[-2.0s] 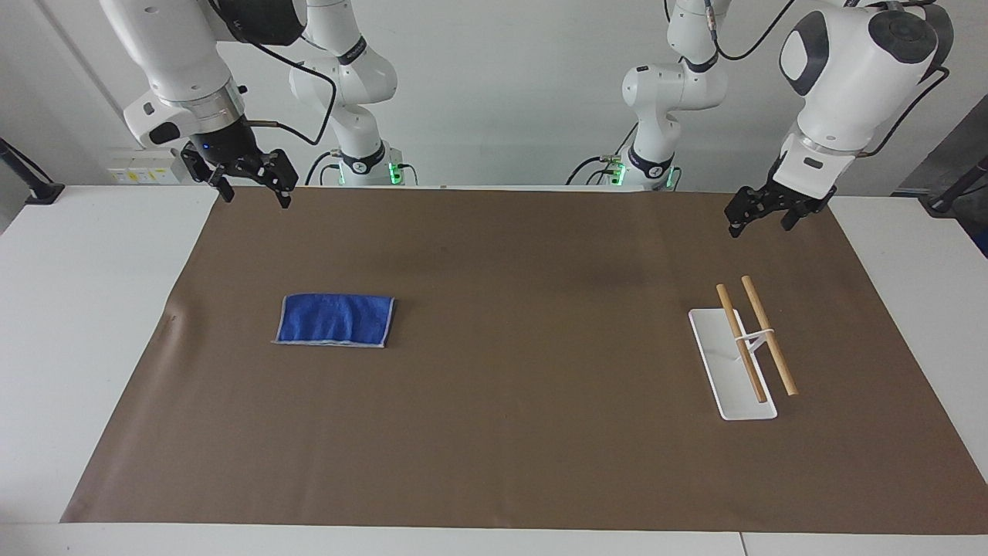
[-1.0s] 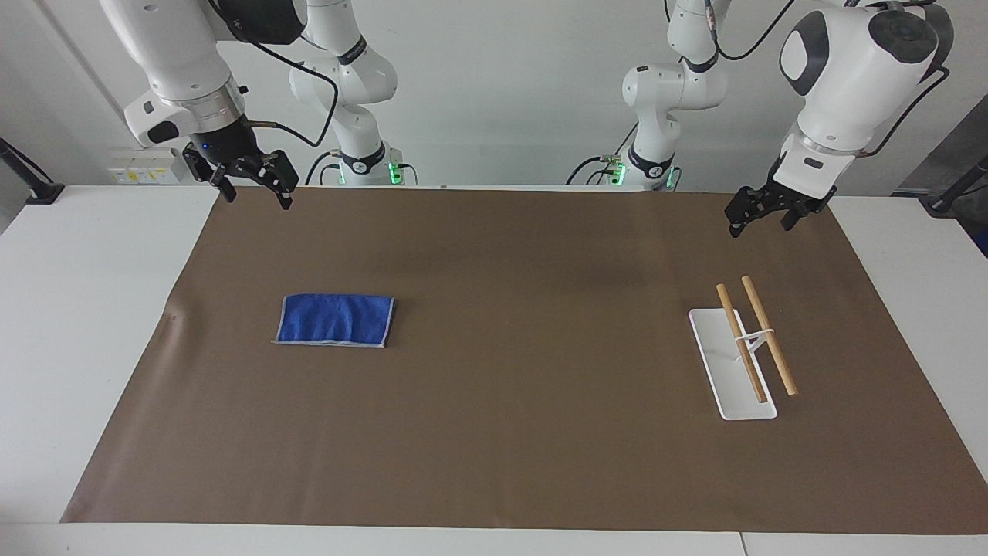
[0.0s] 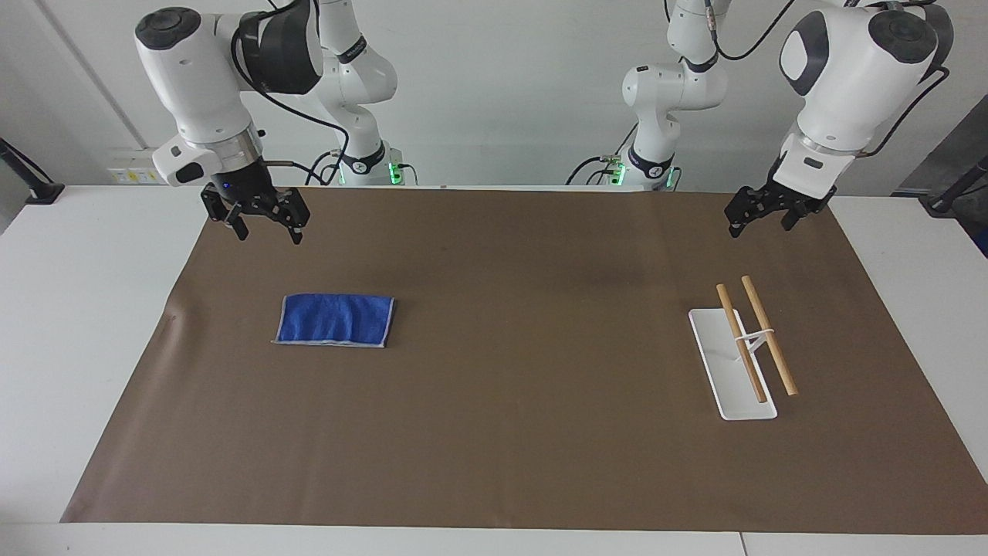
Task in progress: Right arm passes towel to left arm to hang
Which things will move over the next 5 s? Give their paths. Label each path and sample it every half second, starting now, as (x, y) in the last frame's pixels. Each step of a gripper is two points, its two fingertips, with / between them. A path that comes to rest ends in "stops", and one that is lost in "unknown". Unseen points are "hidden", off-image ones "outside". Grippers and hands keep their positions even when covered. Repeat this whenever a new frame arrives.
blue towel: (335, 320) (335, 320) (335, 320) (335, 320) (335, 320) (339, 323) (347, 329) (389, 326) (462, 315) (534, 288) (584, 273)
robot's left gripper: (737, 233)/(785, 225) (737, 233)/(785, 225) (737, 233)/(785, 225) (737, 233)/(785, 225) (737, 233)/(785, 225) (737, 233)/(785, 225) (737, 233)/(785, 225) (737, 233)/(785, 225) (737, 233)/(785, 225) (734, 235)/(781, 225) (715, 249)/(744, 233)
robot's right gripper: (246, 237)/(296, 240) (269, 275)/(316, 276) (289, 312)/(332, 312) (298, 321)/(338, 321) (301, 323)/(341, 321) (315, 327)/(329, 326) (321, 322)/(323, 322) (365, 318)/(367, 318) (451, 304)/(452, 304) (531, 274)/(531, 274) (568, 271)/(568, 272)

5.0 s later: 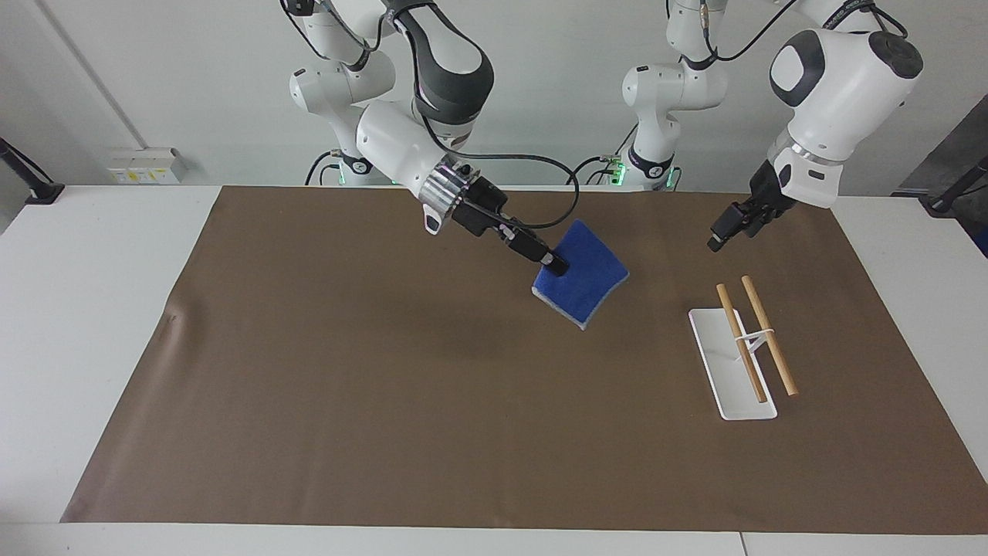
blue towel: (582, 273) (603, 275) (617, 270) (619, 270) (617, 271) (613, 273) (611, 273) (613, 284) (619, 292) (647, 298) (703, 310)
robot's left gripper: (715, 248)/(747, 233) (714, 265)/(716, 238) (680, 279)/(670, 251) (669, 284)/(657, 258) (656, 294)/(645, 271) (641, 289)/(638, 280) (638, 286)/(638, 285) (640, 288)/(640, 287) (643, 289)/(643, 289) (668, 296)/(668, 295) (724, 309)/(725, 309)
robot's right gripper: (565, 270)/(565, 271) (587, 274)/(587, 275) (601, 268)/(601, 269) (603, 268)/(603, 268) (602, 268)/(602, 269) (599, 270)/(599, 271) (597, 272)/(597, 273) (594, 273)/(594, 277) (565, 285)/(565, 291) (475, 338)/(493, 332) (420, 362)/(460, 349)

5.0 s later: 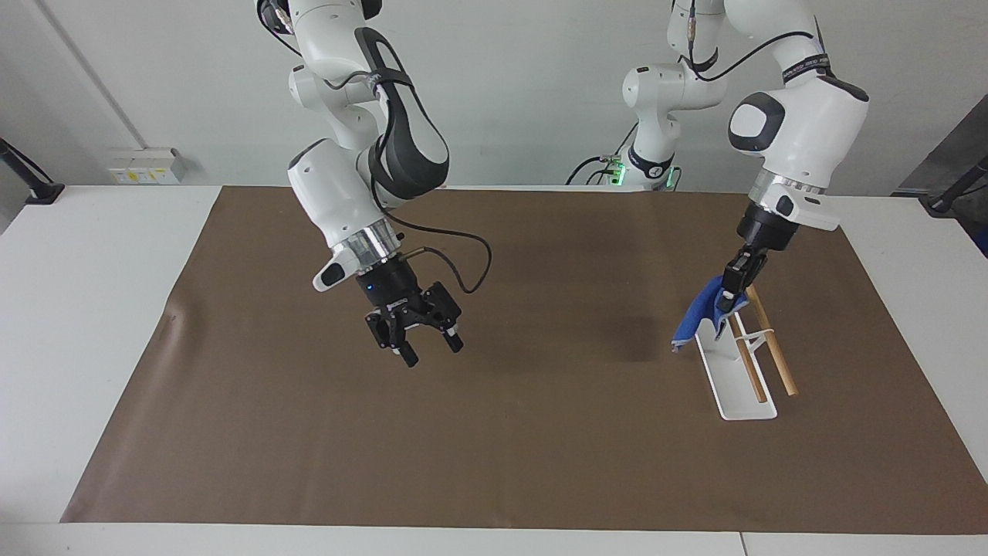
blue towel: (707, 310) (710, 307) (730, 317) (745, 324) (758, 327) (770, 327) (773, 331) (772, 333) (772, 332) (771, 332) (763, 335)
robot's left gripper: (725, 309)/(725, 309) (735, 310)/(736, 309) (756, 321)/(756, 321) (781, 328)/(781, 327) (802, 328)/(802, 327) (821, 327)/(822, 327) (826, 331)/(827, 330) (822, 336)/(823, 336) (829, 334)/(829, 333) (826, 335)/(828, 329) (840, 332)/(842, 311)
robot's right gripper: (413, 364)/(455, 350) (311, 350)/(364, 340) (235, 275)/(294, 272) (210, 207)/(265, 210) stops

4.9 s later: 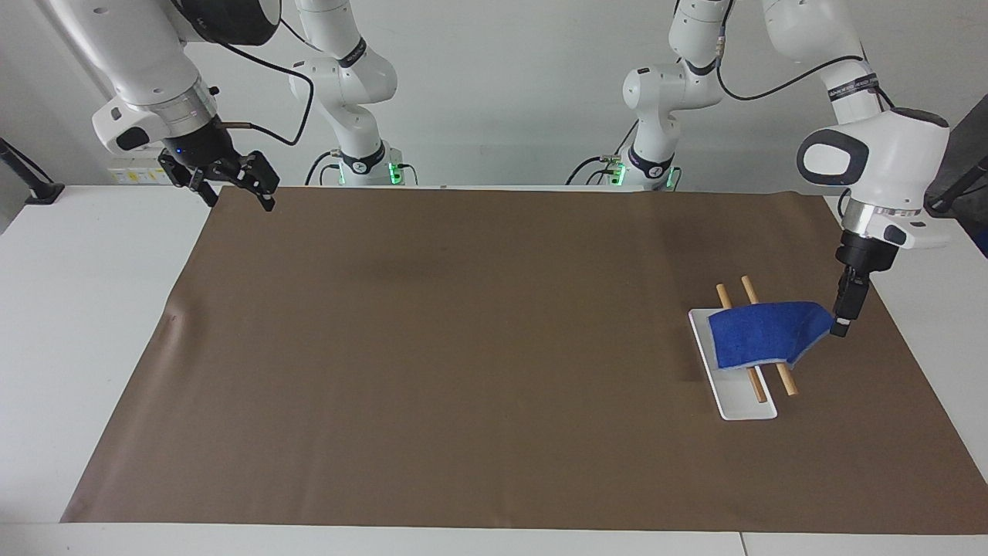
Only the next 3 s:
robot's left gripper: (840, 332)/(842, 313) (824, 326)/(835, 304) (799, 327)/(816, 306) (796, 312)/(823, 293) (816, 286)/(851, 268) (796, 264)/(832, 252) (781, 247)/(821, 238)

